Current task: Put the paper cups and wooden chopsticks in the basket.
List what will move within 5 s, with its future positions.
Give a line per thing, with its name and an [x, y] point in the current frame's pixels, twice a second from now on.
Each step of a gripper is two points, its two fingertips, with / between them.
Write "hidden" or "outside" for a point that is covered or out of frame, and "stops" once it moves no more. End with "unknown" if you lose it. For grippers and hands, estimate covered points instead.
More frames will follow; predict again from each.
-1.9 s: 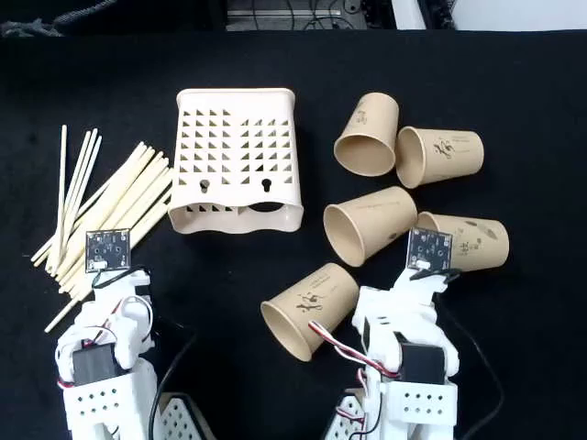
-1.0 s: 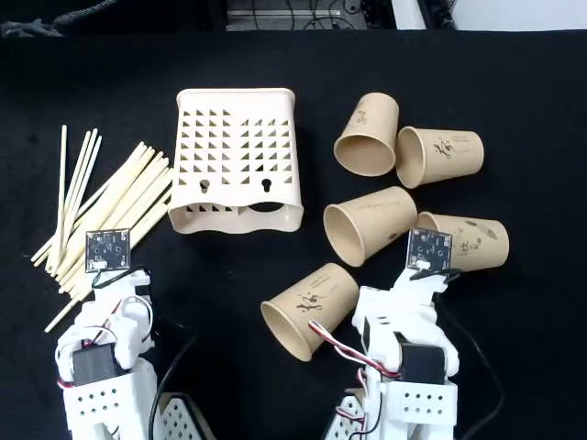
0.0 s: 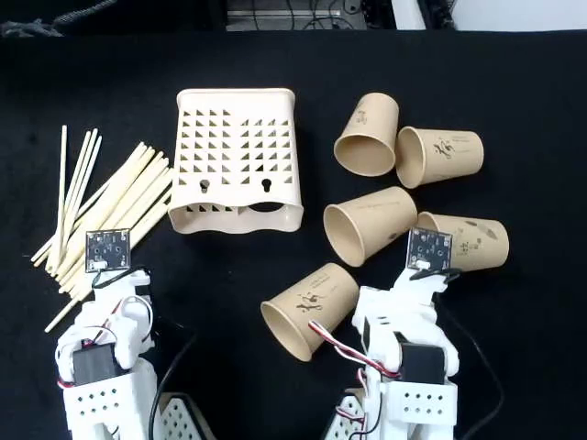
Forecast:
beige plastic basket: [236, 160] [236, 160] [236, 160] [236, 160] [236, 160] [247, 151] [264, 160] [266, 160] [263, 156] [259, 154] [257, 151]
left gripper: [130, 286]/[137, 285] [139, 268]/[162, 261] [147, 251]/[187, 237] [156, 232]/[207, 216] [167, 211]/[204, 206] [183, 185]/[201, 181] [190, 158]/[204, 155] [189, 155]/[205, 152] [168, 147]/[192, 141] [118, 124]/[160, 110] [66, 126]/[116, 107]

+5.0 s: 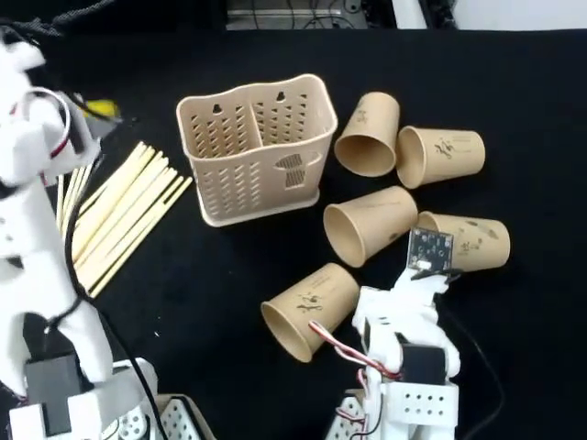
brown paper cup: [310, 310] [304, 308] [307, 315] hidden [314, 301] [295, 306] [264, 246] [280, 99] [293, 86] [292, 124] [291, 124]
left gripper: [66, 126]/[116, 107] [69, 225]/[116, 209] [95, 280]/[140, 269] [100, 286]/[142, 281] stops
right gripper: [383, 290]/[390, 291] [379, 290]/[387, 286] [361, 289]/[391, 244] [299, 315]/[308, 260] [302, 309]/[307, 282] [305, 297]/[314, 285] [289, 224]/[300, 213] [313, 78]/[326, 71] [318, 82]/[331, 78] [313, 103]/[327, 95] [336, 140]/[364, 117]

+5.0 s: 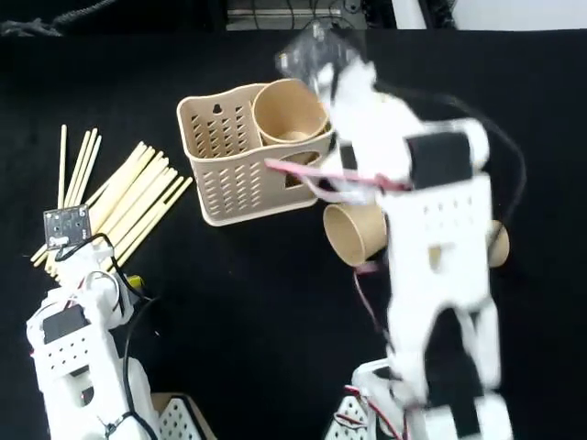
brown paper cup: [369, 225] [369, 225] [353, 235] [346, 233] [337, 189] [305, 111] [291, 98] [290, 117] stops
brown paper cup: [459, 244] [459, 244] [459, 244] [459, 244] [459, 244] [459, 244] [459, 244] [459, 244] [459, 244] [460, 244] [441, 225]
right gripper: [336, 140]/[364, 117] [345, 238]/[374, 210] [353, 234]/[372, 218] [365, 221]/[377, 212] [362, 175]/[374, 167] [330, 104]/[343, 98] [310, 87]/[330, 77] [327, 107]/[356, 89] [387, 155]/[418, 136] [427, 214]/[449, 194] [431, 216]/[446, 197]

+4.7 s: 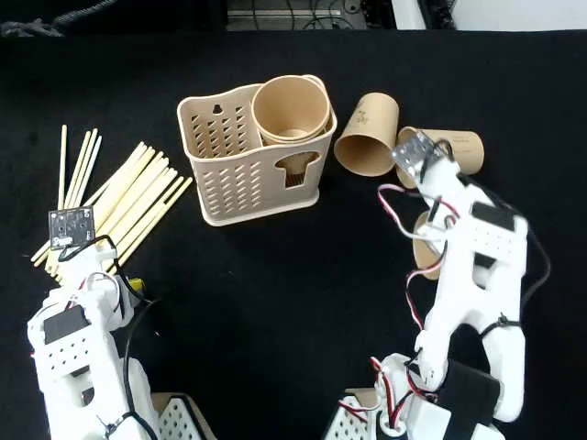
brown paper cup: [460, 244] [428, 212] [395, 181] [353, 142] [298, 92] [289, 106] [290, 113] stops
brown paper cup: [439, 156] hidden hidden hidden [439, 156] [439, 156] [443, 159] [447, 163] [445, 141] [423, 119] [330, 106]
right gripper: [437, 236]/[453, 214] [427, 202]/[441, 185] [416, 167]/[429, 156] [385, 128]/[398, 121] [325, 82]/[338, 76] [309, 91]/[333, 77] [362, 124]/[384, 106] [430, 159]/[445, 138] [449, 134]/[462, 120] [443, 107]/[455, 99] [354, 78]/[366, 72]

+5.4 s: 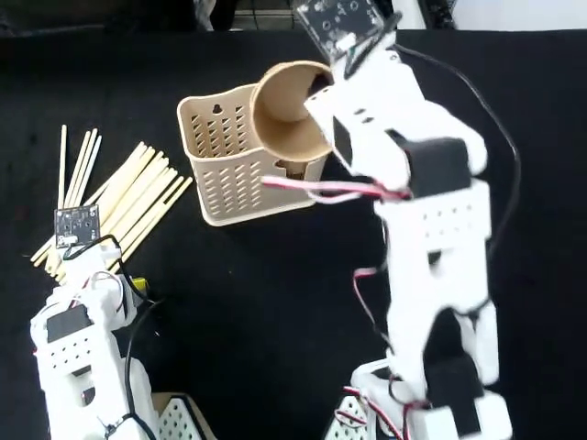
brown paper cup: hidden [368, 135] [368, 135] [368, 135] [368, 135] [368, 135] [368, 135] [368, 135] [368, 135] [371, 148] [404, 151]
left gripper: [105, 285]/[147, 282] [105, 285]/[147, 282] [105, 285]/[147, 282] [105, 285]/[147, 282] [105, 285]/[147, 282] [106, 285]/[139, 282] [109, 284]/[118, 283] stops
right gripper: [319, 80]/[331, 72] [311, 72]/[324, 66] [315, 81]/[339, 68] [337, 84]/[370, 68] [385, 108]/[419, 91] [408, 147]/[442, 129] [395, 179]/[428, 159] [385, 179]/[414, 161] [372, 160]/[392, 146] [381, 163]/[394, 153] [420, 147]/[431, 139]

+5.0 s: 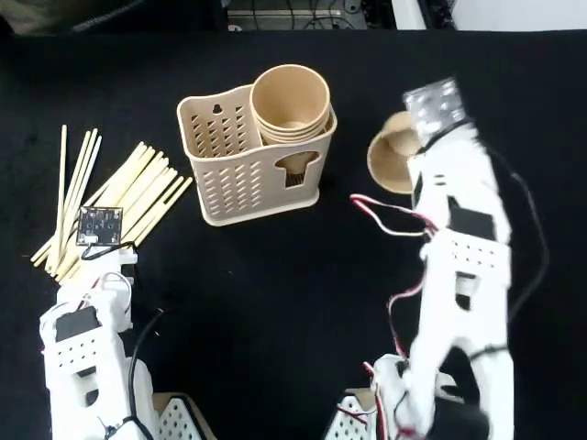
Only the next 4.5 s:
brown paper cup: [404, 151] [387, 131] [304, 97] [290, 95] [290, 90] [290, 95] [290, 103] stops
right gripper: [420, 147]/[431, 139] [420, 117]/[432, 112] [341, 68]/[355, 63] [324, 69]/[337, 64] [321, 64]/[335, 60] [311, 73]/[332, 63] [289, 92]/[331, 64] [267, 200]/[306, 171] [244, 308]/[280, 278] [227, 394]/[260, 364]

